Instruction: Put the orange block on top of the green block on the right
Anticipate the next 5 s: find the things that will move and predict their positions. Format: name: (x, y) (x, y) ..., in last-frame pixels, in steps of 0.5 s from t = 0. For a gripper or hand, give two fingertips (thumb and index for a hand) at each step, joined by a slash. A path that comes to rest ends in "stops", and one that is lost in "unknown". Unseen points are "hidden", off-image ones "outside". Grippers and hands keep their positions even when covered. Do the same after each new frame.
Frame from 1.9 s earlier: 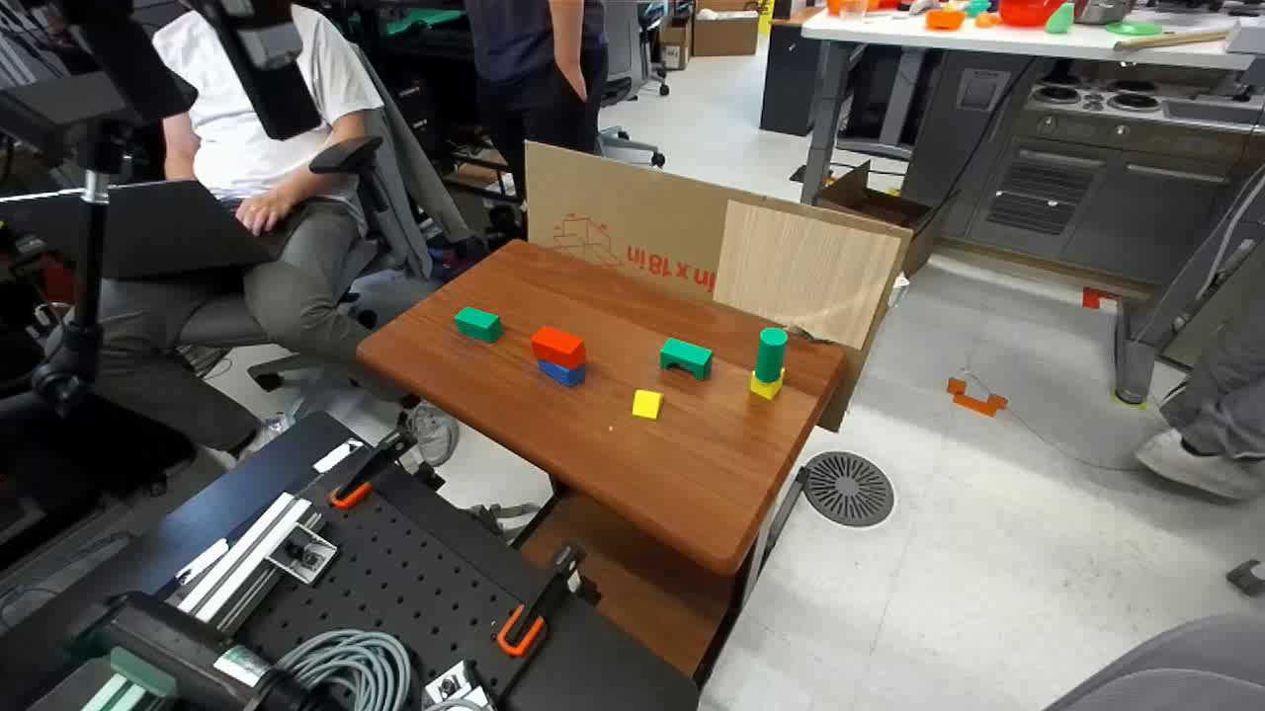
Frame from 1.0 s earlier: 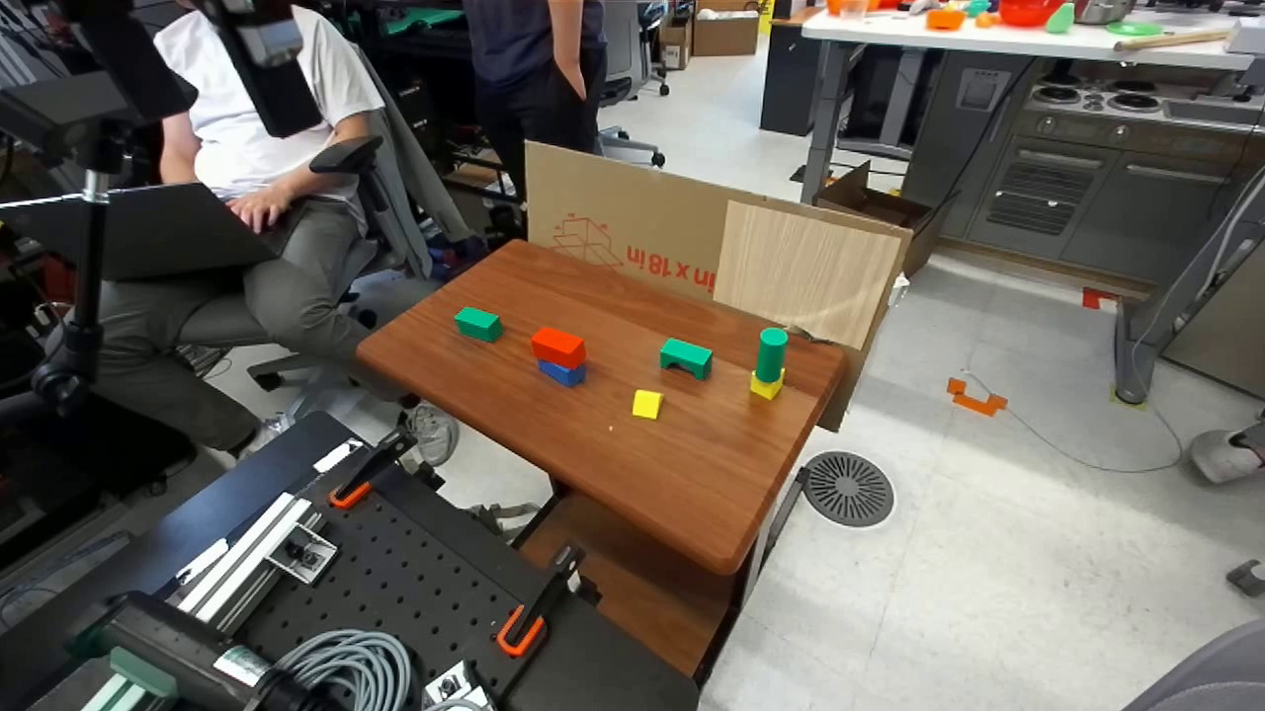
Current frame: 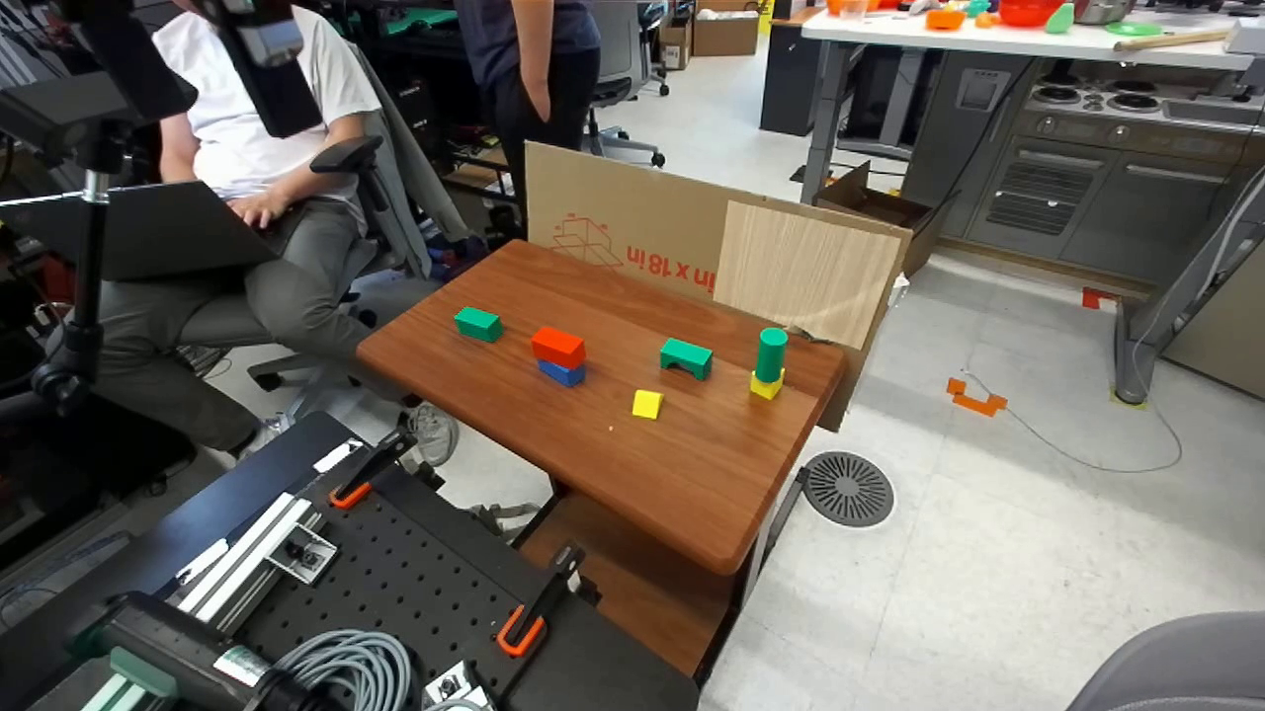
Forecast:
hand on the left: outside outside outside outside outside outside outside outside (202, 214)/(176, 233) (218, 212)/(206, 229) (225, 211)/(218, 229)
hand on the right: (229, 203)/(235, 219) (234, 206)/(240, 222) (235, 207)/(242, 223) (235, 207)/(242, 223) (235, 207)/(243, 223) outside outside (223, 216)/(235, 237) (223, 219)/(234, 243) stops
gripper: (300, 131)/(176, 118) (300, 131)/(176, 118) (300, 131)/(176, 118) (300, 132)/(176, 118) (362, 195)/(248, 177) (454, 307)/(363, 278) (506, 337)/(431, 303) (529, 365)/(467, 329) (550, 374)/(493, 342) (572, 363)/(514, 337) (576, 359)/(518, 337)

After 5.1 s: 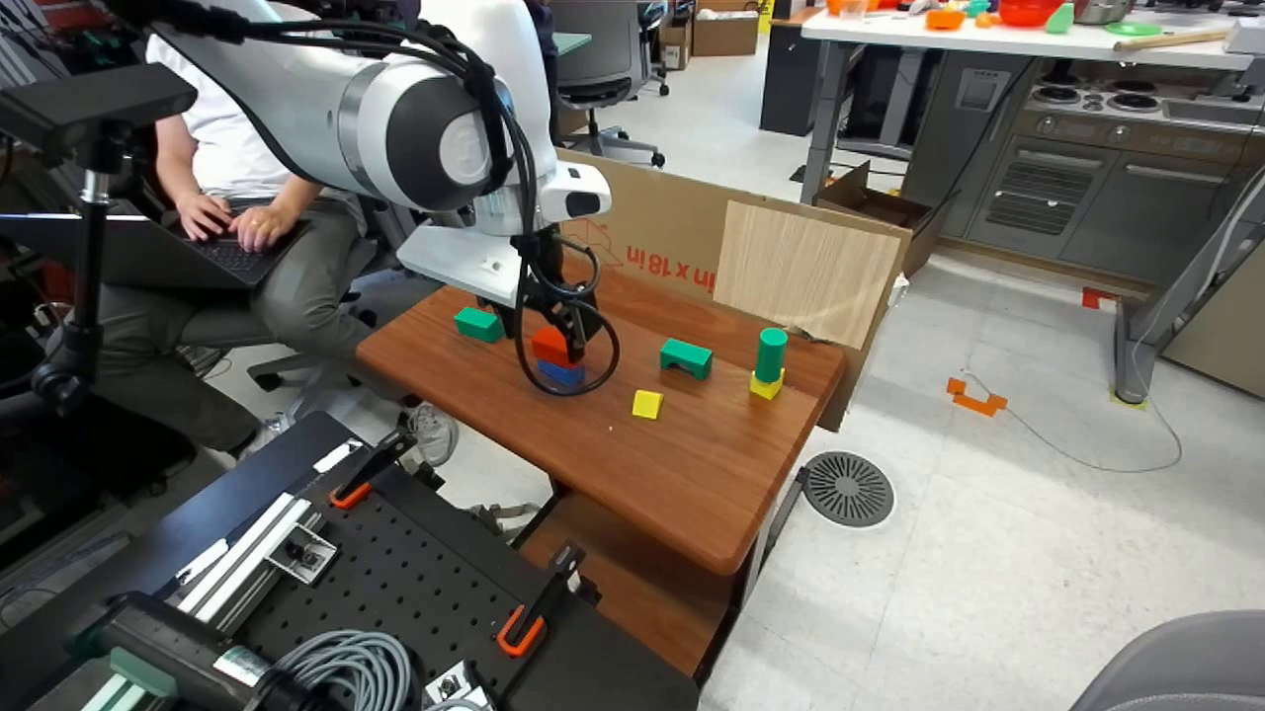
orange block: (557, 348) (557, 348) (557, 348) (557, 348) (557, 347) (560, 344) (575, 339) (622, 353) (644, 350) (663, 342) (675, 339)
gripper: (574, 356)/(517, 335) (573, 341)/(515, 323) (577, 340)/(519, 324) (581, 344)/(524, 330) (587, 359)/(530, 343) (578, 363)/(539, 353) (596, 359)/(557, 348) (642, 376)/(602, 362) (666, 375)/(626, 359) (681, 368)/(641, 349) (694, 364)/(654, 346)

